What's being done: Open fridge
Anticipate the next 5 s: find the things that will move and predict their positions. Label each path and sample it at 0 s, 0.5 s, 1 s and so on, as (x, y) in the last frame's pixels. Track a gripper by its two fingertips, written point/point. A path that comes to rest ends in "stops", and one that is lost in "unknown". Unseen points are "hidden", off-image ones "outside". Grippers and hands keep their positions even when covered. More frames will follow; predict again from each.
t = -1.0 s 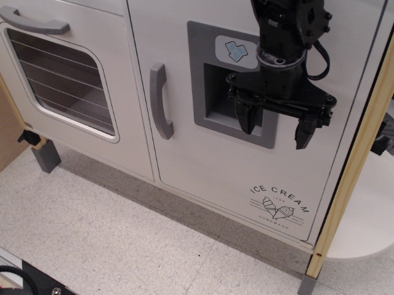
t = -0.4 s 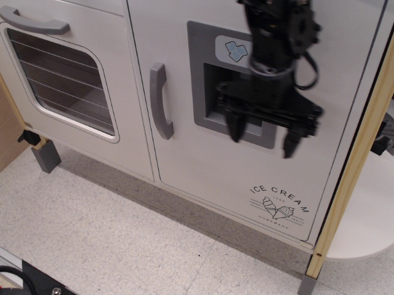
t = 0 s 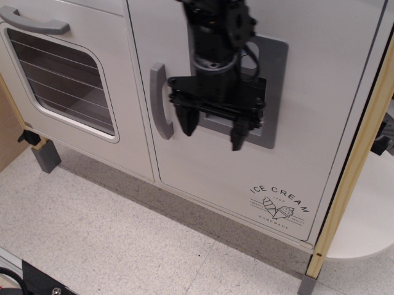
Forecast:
white toy fridge door: (246, 100) (246, 100) (246, 100) (246, 100) (246, 100) (245, 100) (238, 104) (229, 108) stops
black robot gripper: (188, 135)/(236, 150) (144, 121)/(188, 135) (116, 109)/(158, 121) (130, 95)/(169, 106) (142, 91)/(170, 102) (143, 97)/(156, 100) (133, 112)/(147, 117) (102, 131)/(118, 138) (33, 130)/(68, 149) (5, 73)/(35, 83) (7, 56)/(54, 44)

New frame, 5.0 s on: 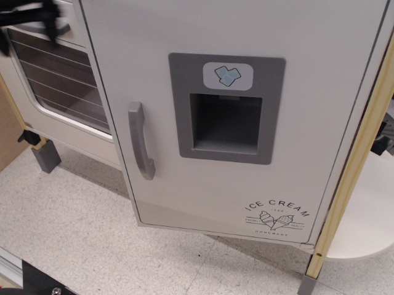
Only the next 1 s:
black robot gripper: (7, 56)/(54, 44) (51, 57)/(95, 47) (57, 52)/(102, 44)

